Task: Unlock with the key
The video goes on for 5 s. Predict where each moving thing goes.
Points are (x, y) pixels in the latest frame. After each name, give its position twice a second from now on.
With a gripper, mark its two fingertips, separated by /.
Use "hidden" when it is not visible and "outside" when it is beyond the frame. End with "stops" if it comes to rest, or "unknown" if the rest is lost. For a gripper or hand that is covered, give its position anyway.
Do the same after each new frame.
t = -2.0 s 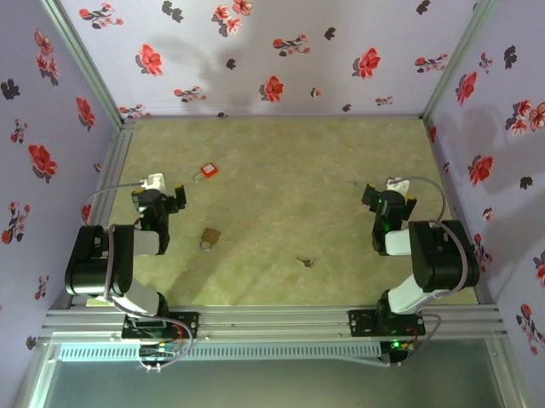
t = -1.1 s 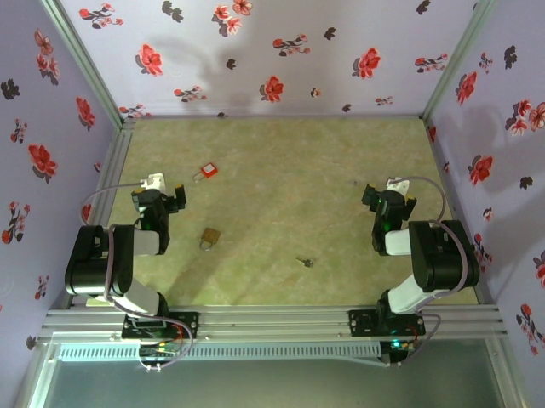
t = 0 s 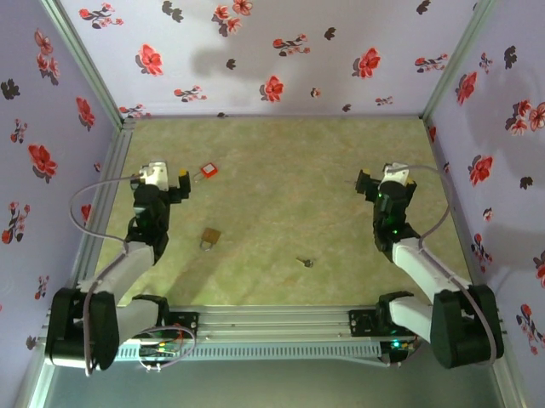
small metal key: (305, 262) (305, 262) (305, 262) (305, 262) (305, 262) (305, 262) (302, 251) (302, 228) (299, 219) (296, 217) (295, 216)
robot's left gripper: (147, 172)/(180, 170) (191, 179)/(221, 180) (225, 218)/(251, 223) (231, 220)/(257, 225) (231, 221)/(257, 226) (231, 223)/(257, 227) (240, 225)/(264, 226) (270, 214)/(285, 203) (285, 209)/(294, 197) (289, 207)/(297, 197) (294, 206)/(298, 200)
robot's right gripper: (370, 171)/(401, 179) (329, 192)/(357, 202) (303, 243)/(325, 253) (309, 252)/(322, 259) (309, 255)/(319, 261) (311, 261)/(315, 263) (313, 256)/(313, 257) (318, 219)/(319, 219) (309, 214)/(310, 214) stops

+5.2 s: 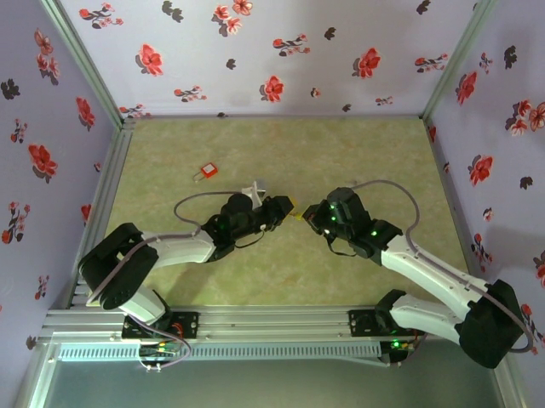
small metal key: (295, 215) (295, 214) (296, 205) (298, 199) (299, 199) (300, 199) (301, 199) (299, 206) (297, 207) (299, 211) (300, 214)
robot's left gripper: (295, 206)/(297, 203) (296, 204)/(296, 204) (295, 195)/(296, 194) (300, 188)/(300, 187) (302, 188)/(302, 188) (303, 188)/(303, 188) (298, 187)/(302, 184) (233, 175)/(253, 168) (197, 229)/(228, 229) (193, 202)/(222, 206) (194, 169)/(215, 177)
robot's right gripper: (305, 214)/(306, 214) (306, 212)/(306, 213) (307, 203)/(315, 215) (304, 197)/(306, 205) (304, 199)/(304, 202) (301, 201)/(301, 202) (301, 202)/(301, 203) (303, 209)/(303, 209) (300, 209)/(300, 209) (302, 212)/(302, 212) (305, 214)/(305, 215)

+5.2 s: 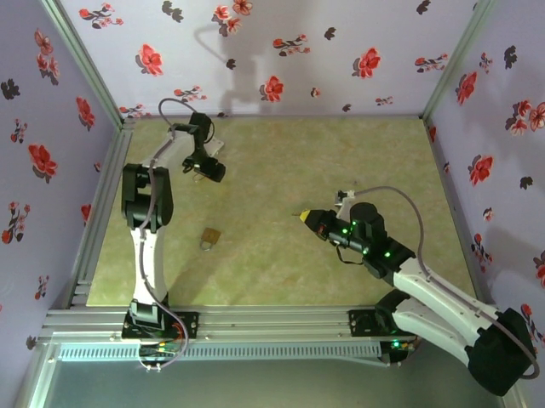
red padlock: (206, 172) (207, 176) (208, 180) (209, 184) (245, 200) (282, 216) stops
robot's left gripper: (197, 169)/(216, 178) (196, 167)/(213, 174) (202, 168)/(215, 173) (209, 178)/(216, 181) (260, 186)/(263, 196) (286, 208)/(286, 220) (287, 208)/(287, 220) (288, 209)/(288, 221) (288, 210)/(288, 222) stops
robot's right gripper: (303, 216)/(303, 216) (302, 216)/(302, 216) (302, 215)/(302, 215) (308, 211)/(308, 211) (321, 198)/(322, 198) (309, 211)/(309, 211) (306, 216)/(306, 216) (304, 215)/(304, 215) (302, 215)/(302, 215) stops

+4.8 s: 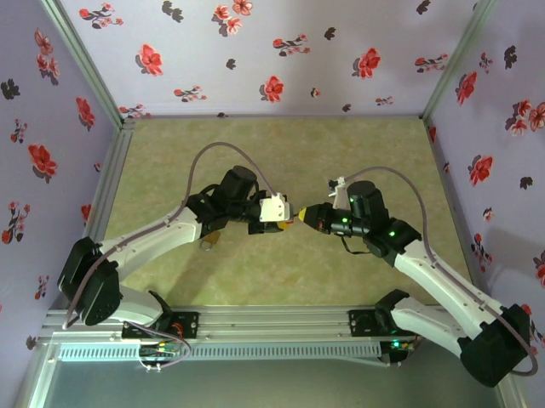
small metal key: (299, 215) (297, 217) (294, 220) (293, 221) (292, 221) (295, 218) (300, 207) (298, 194) (295, 179) (300, 172) (304, 189)
red padlock: (284, 218) (283, 221) (281, 223) (280, 224) (281, 225) (285, 220) (289, 206) (290, 197) (291, 189) (295, 182) (295, 199)
robot's left gripper: (287, 211)/(287, 223) (284, 217)/(284, 228) (283, 216)/(284, 228) (284, 219)/(285, 230) (287, 214)/(289, 226) (287, 213)/(290, 224) (290, 206)/(292, 216) (294, 194)/(299, 204) (284, 178)/(291, 186) (295, 182)/(302, 189) (292, 191)/(298, 201)
robot's right gripper: (301, 216)/(301, 216) (296, 220)/(297, 220) (294, 219)/(295, 219) (294, 222)/(295, 222) (292, 220)/(292, 220) (292, 219)/(292, 219) (295, 215)/(295, 216) (311, 195)/(313, 210) (336, 199)/(343, 218) (311, 205)/(324, 211) (310, 191)/(319, 197)

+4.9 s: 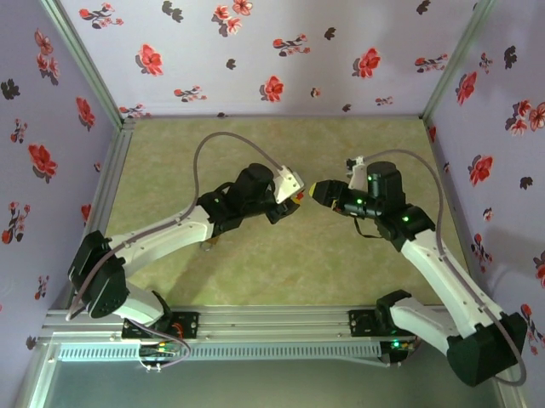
small metal key: (303, 188) (309, 196) (312, 202) (314, 208) (303, 193) (288, 172) (293, 176) hidden hidden hidden (300, 240)
red padlock: (295, 198) (297, 203) (300, 206) (303, 208) (295, 197) (284, 182) (286, 187) (281, 192) hidden (285, 241) (284, 242)
robot's left gripper: (291, 190)/(298, 200) (296, 196)/(301, 207) (301, 202)/(306, 213) (301, 204)/(304, 215) (306, 197)/(308, 206) (279, 168)/(287, 176) (278, 184)/(286, 191) (276, 186)/(283, 193) (291, 211)/(296, 219) (289, 230)/(293, 239) (279, 229)/(287, 249)
robot's right gripper: (312, 190)/(321, 195) (308, 191)/(314, 197) (310, 197)/(313, 200) (312, 206)/(312, 206) (318, 202)/(318, 203) (349, 187)/(354, 208) (342, 195)/(352, 214) (343, 201)/(354, 219) (343, 202)/(355, 220) (344, 202)/(356, 220) (340, 204)/(356, 222)

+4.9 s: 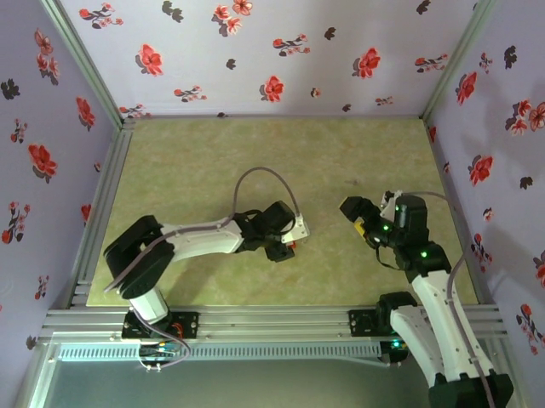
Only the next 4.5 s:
small metal key: (300, 240) (300, 240) hidden hidden hidden (297, 242) (284, 238) (279, 236) stops
red padlock: (284, 242) (284, 241) (284, 241) (284, 241) (284, 241) (284, 238) (279, 227) (278, 221) stops
robot's left gripper: (283, 230)/(290, 250) (220, 195)/(247, 208) (195, 196)/(226, 207) (191, 198)/(222, 209) (187, 199)/(219, 209) (182, 201)/(214, 211) (181, 202)/(214, 213) (181, 200)/(214, 211) (181, 200)/(214, 210) (195, 199)/(226, 210)
robot's right gripper: (342, 205)/(356, 223) (305, 233)/(328, 224) (291, 253)/(298, 227) (288, 258)/(289, 234) (285, 253)/(286, 237) (282, 247)/(283, 238) (273, 229)/(281, 224) (273, 222)/(284, 222) (274, 209)/(294, 212) (344, 186)/(361, 193)

